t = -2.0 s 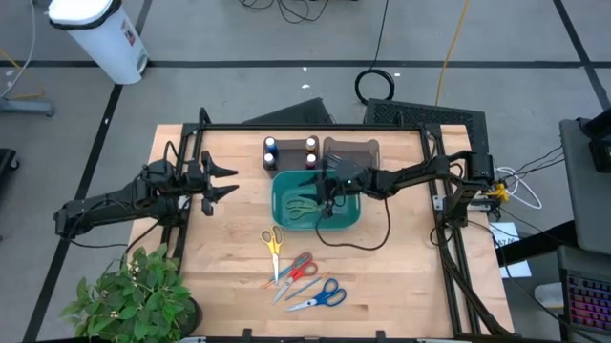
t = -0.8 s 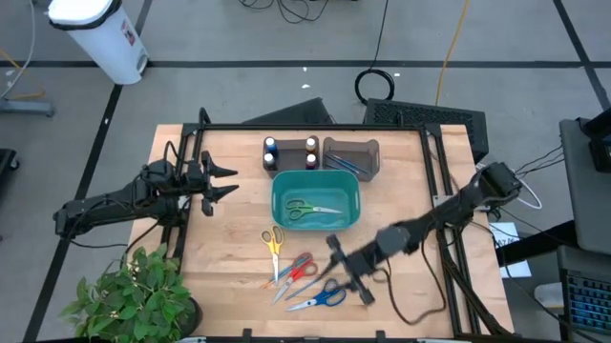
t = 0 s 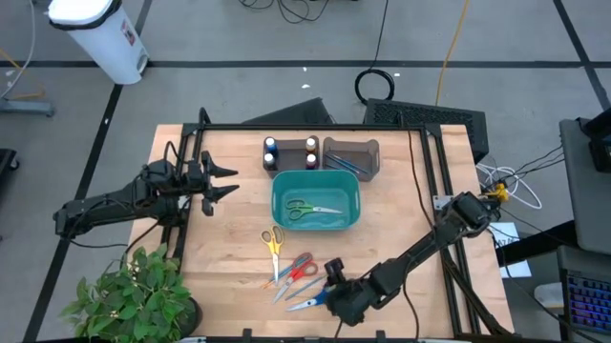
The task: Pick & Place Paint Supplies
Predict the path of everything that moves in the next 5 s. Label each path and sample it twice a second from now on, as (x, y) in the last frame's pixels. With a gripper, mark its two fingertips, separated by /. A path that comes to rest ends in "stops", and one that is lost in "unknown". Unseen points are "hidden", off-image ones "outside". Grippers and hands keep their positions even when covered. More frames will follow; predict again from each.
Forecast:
blue-handled scissors: (322, 297) (322, 297) (324, 296) (321, 294) (319, 295) (316, 297) (319, 295) (328, 289) (341, 287) (362, 293) (383, 309)
robot's right gripper: (329, 298)/(325, 286) (336, 297)/(332, 287) (338, 291)/(335, 282) (338, 288)/(336, 283) (334, 290)/(332, 285) (331, 293)/(330, 288) (327, 300)/(325, 296) (330, 301)/(328, 297) (352, 283)/(350, 279) (361, 292)/(358, 287) (394, 318)/(390, 315)

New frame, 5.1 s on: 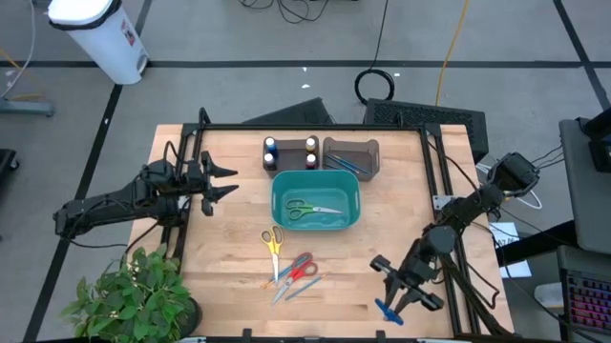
blue-handled scissors: (388, 313) (362, 284) (335, 250) (314, 221) (314, 198) (315, 205) (318, 209) (322, 216) stops
robot's right gripper: (392, 317)/(387, 313) (364, 290)/(361, 285) (343, 257)/(342, 253) (323, 228)/(323, 224) (329, 206)/(330, 202) (329, 213)/(329, 209) (329, 215)/(329, 209) (318, 213)/(319, 204) (331, 236)/(329, 226) (360, 251)/(357, 242) (385, 229)/(382, 222)

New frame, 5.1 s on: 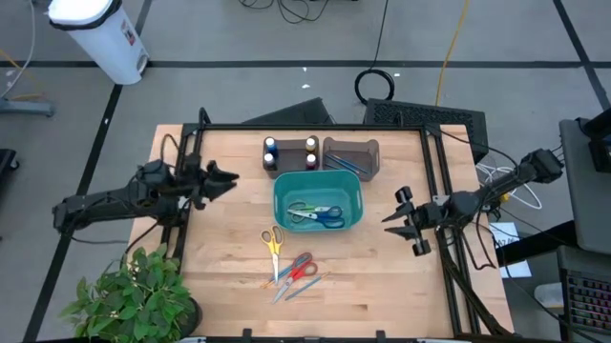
yellow-handled scissors: (274, 249) (274, 249) (274, 249) (274, 249) (273, 248) (270, 246) (266, 238) (269, 236) (271, 237) stops
robot's left gripper: (239, 175)/(237, 183) (260, 214)/(262, 225) (261, 222)/(265, 233) (265, 224)/(268, 236) (258, 226)/(261, 235) (257, 228)/(257, 230) (255, 223)/(255, 224) (261, 221)/(261, 224) (262, 226)/(260, 239) (260, 232)/(259, 237) (259, 235)/(259, 237)

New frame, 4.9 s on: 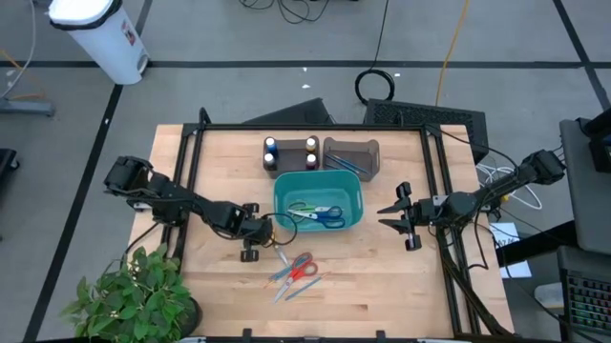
yellow-handled scissors: (273, 240) (271, 237) (274, 230) (284, 218) (291, 205) (294, 193) (297, 180) (302, 187) (309, 196) (314, 204) (316, 206)
robot's left gripper: (259, 234)/(259, 237) (259, 235)/(259, 236) (261, 236)/(261, 237) (276, 231)/(276, 232) (287, 208)/(288, 209) (290, 195)/(290, 195) (292, 186)/(293, 187) (301, 191)/(301, 192) (304, 203)/(305, 203) (305, 209)/(306, 210) (305, 210)/(306, 212)

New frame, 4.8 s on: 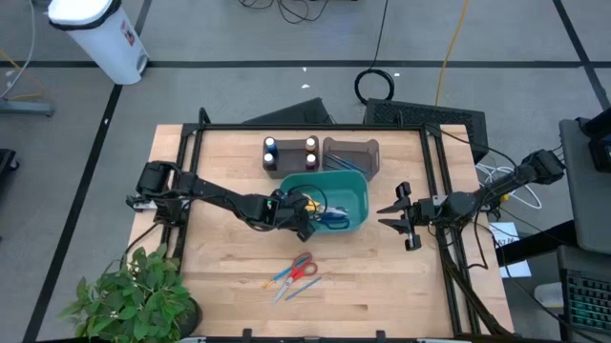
robot's left gripper: (305, 211)/(306, 212) (305, 211)/(306, 213) (306, 208)/(311, 217) (309, 208)/(312, 219) (327, 257)/(327, 269) (341, 257)/(341, 269) (343, 237)/(345, 249) (343, 245)/(343, 257) (317, 257)/(318, 269) (304, 260)/(307, 271) (305, 255)/(308, 266)

